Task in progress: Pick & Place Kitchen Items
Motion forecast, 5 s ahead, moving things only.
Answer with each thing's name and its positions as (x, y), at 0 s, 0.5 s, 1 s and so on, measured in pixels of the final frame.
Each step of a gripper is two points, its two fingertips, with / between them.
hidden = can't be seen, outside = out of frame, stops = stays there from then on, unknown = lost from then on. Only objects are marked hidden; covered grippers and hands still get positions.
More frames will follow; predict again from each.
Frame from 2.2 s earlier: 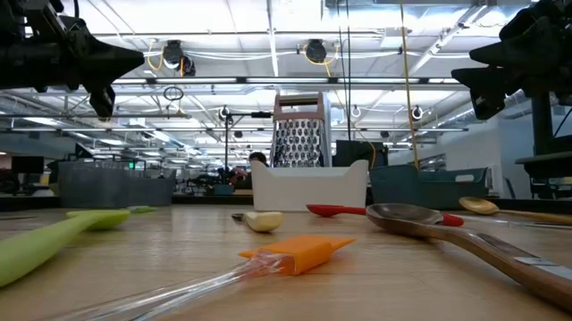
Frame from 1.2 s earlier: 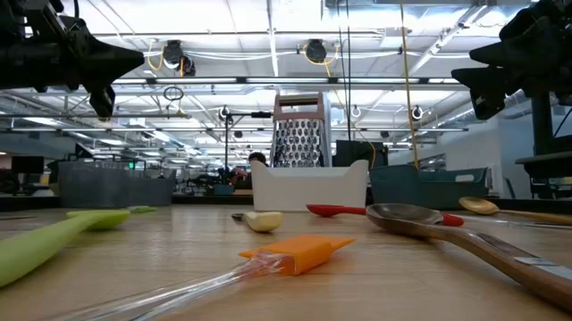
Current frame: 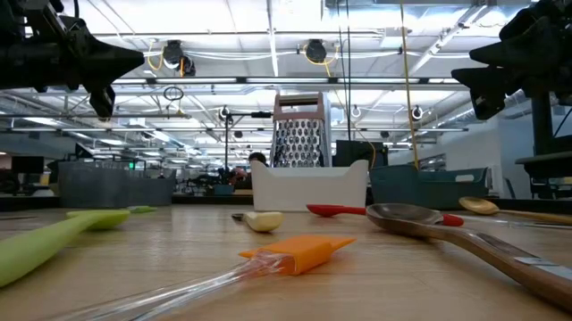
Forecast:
robot's left gripper: (145, 60)/(144, 57) (146, 60)/(144, 57) (145, 60)/(144, 57) (145, 60)/(144, 57) (147, 61)/(146, 58) (147, 50)/(146, 48) (138, 22)/(137, 20) (139, 15)/(132, 0) outside outside outside
robot's right gripper: (472, 79)/(457, 94) (472, 79)/(457, 94) (472, 79)/(457, 94) (471, 59)/(455, 73) (470, 45)/(454, 60) (451, 39)/(444, 52) (449, 20)/(444, 34) (434, 12)/(430, 27) (406, 22)/(405, 36) (392, 10)/(389, 25) (364, 3)/(360, 20)

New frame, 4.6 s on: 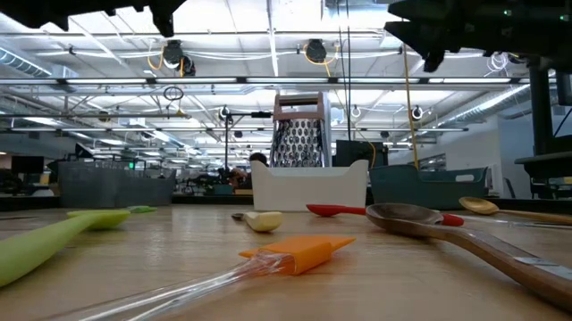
robot's left gripper: outside outside (206, 68)/(206, 51) (212, 132)/(218, 120) (168, 162)/(176, 147) (17, 184)/(24, 182) outside outside outside outside outside
robot's right gripper: (385, 5)/(382, 20) (363, 4)/(359, 23) (358, 29)/(354, 48) (358, 29)/(354, 49) (358, 31)/(354, 50) (359, 43)/(355, 60) (360, 46)/(355, 62) stops

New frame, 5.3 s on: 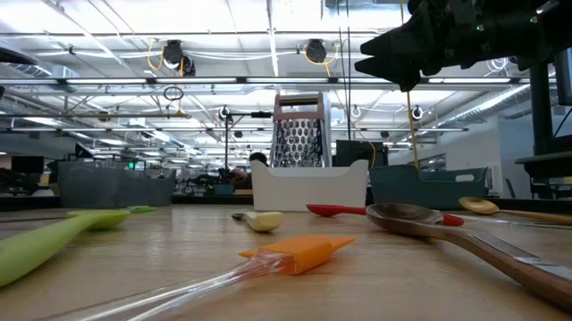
knife with cream handle: (18, 220) (20, 218) (26, 196) (24, 173) (29, 165) (42, 159) (50, 150) (55, 144) (60, 147) (64, 148) (66, 149)
robot's left gripper: outside outside outside outside outside (13, 161)/(18, 162) (44, 143)/(48, 144) (56, 145)/(61, 147) (64, 148)/(68, 150) (68, 149)/(71, 151) (70, 150)/(74, 152)

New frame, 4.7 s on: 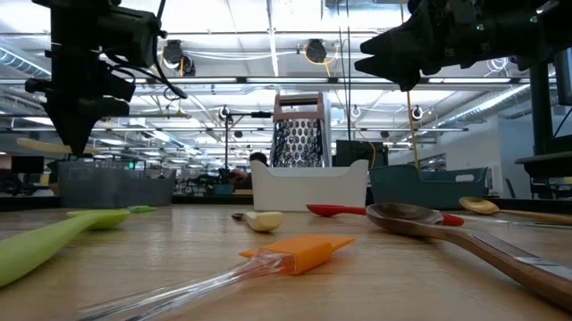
knife with cream handle: (65, 149) (67, 149) (65, 149) (64, 150) (82, 154) (98, 156) (107, 156) (104, 159) (101, 162) (105, 167) (110, 172)
robot's left gripper: (69, 150)/(72, 152) (70, 150)/(73, 153) (69, 151)/(72, 153) (66, 152)/(69, 154) (90, 156)/(93, 158) (111, 157)/(114, 158) (118, 156)/(120, 158) (106, 161)/(108, 162) (104, 166)/(106, 167) (102, 174)/(104, 176) (111, 175)/(112, 176)

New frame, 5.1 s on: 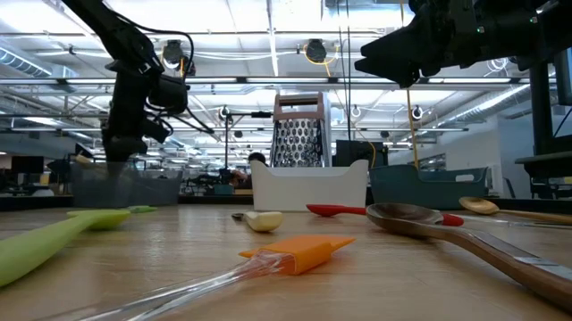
robot's left gripper: (114, 175)/(115, 177) (113, 172)/(114, 176) (114, 171)/(116, 176) (120, 169)/(122, 174) (130, 148)/(135, 150) (137, 136)/(143, 137) (141, 134)/(149, 133) (140, 131)/(151, 128) (144, 124)/(154, 119) (171, 110)/(180, 101) (192, 114)/(201, 103)

